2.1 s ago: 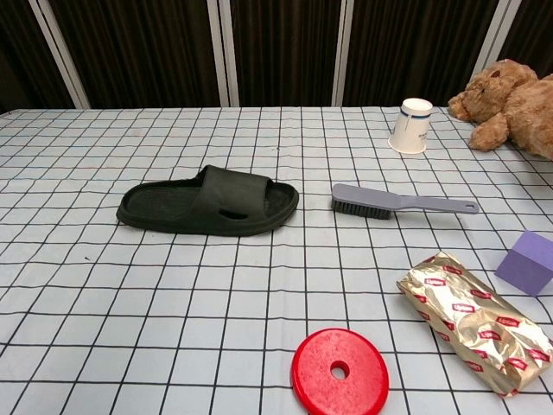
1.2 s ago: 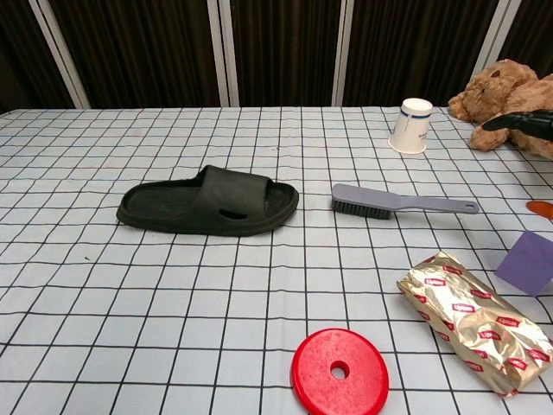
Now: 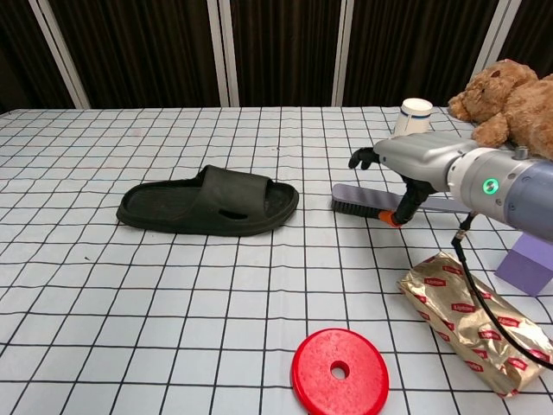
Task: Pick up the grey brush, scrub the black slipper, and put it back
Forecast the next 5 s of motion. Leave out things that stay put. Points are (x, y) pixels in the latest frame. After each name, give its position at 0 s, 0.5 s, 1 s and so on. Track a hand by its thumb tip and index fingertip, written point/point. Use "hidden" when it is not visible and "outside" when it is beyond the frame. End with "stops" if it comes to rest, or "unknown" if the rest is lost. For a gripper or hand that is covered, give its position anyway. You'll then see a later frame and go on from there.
grey brush: (402, 202) (402, 202) (402, 202) (402, 201) (402, 201) (403, 201) (401, 204) (394, 202) (395, 191) (387, 166) (353, 145)
right robot hand: (380, 215)/(351, 166) (378, 215)/(352, 172) (373, 215)/(352, 182) (368, 212)/(349, 184) (368, 209)/(351, 184) (369, 210)/(354, 187) (366, 211)/(354, 188) (358, 209)/(346, 183) (360, 200)/(347, 173) (353, 176)/(339, 148) (321, 152)/(306, 122)

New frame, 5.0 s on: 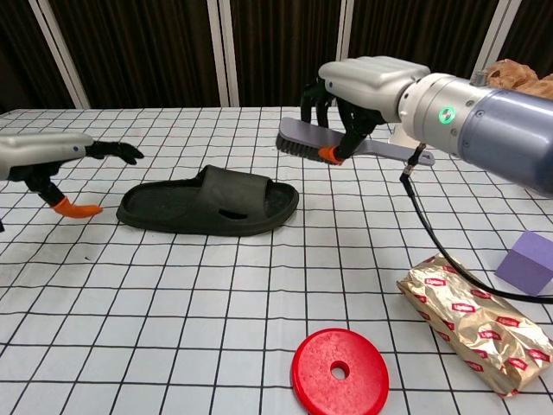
grey brush: (353, 145) (297, 145) (286, 158) (271, 184) (247, 179) (255, 187) (286, 182) (279, 184) (262, 185) (287, 184) (317, 171)
left robot hand: (100, 209)/(135, 163) (94, 241)/(130, 201) (91, 244)/(127, 204) (87, 245)/(122, 205) (86, 246)/(120, 206) (81, 246)/(116, 206) (76, 245)/(111, 206) (76, 246)/(110, 206) (73, 245)/(109, 205) (70, 244)/(105, 203) (68, 235)/(105, 186)
right robot hand: (321, 152)/(306, 122) (264, 155)/(248, 124) (252, 166)/(238, 135) (239, 190)/(227, 161) (214, 188)/(204, 156) (221, 196)/(211, 165) (254, 191)/(244, 163) (248, 194)/(237, 166) (231, 196)/(220, 166) (255, 194)/(244, 164) (284, 180)/(271, 151)

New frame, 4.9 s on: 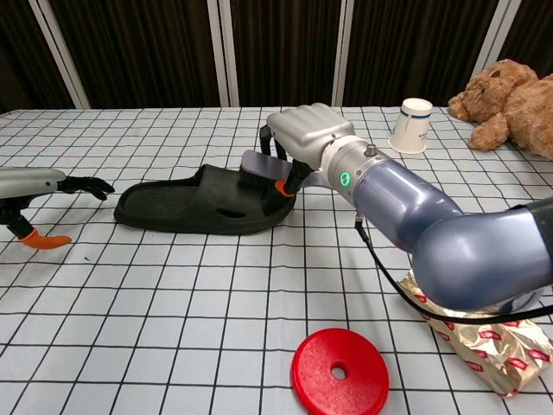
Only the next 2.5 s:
grey brush: (311, 175) (341, 156) (432, 183) (439, 203) stops
left robot hand: (69, 239)/(105, 199) (62, 215)/(106, 132) outside outside outside outside
right robot hand: (277, 184)/(265, 155) (309, 165)/(296, 135) (401, 192)/(386, 163) (414, 217)/(386, 177) (412, 222)/(376, 172) (450, 188)/(411, 123)

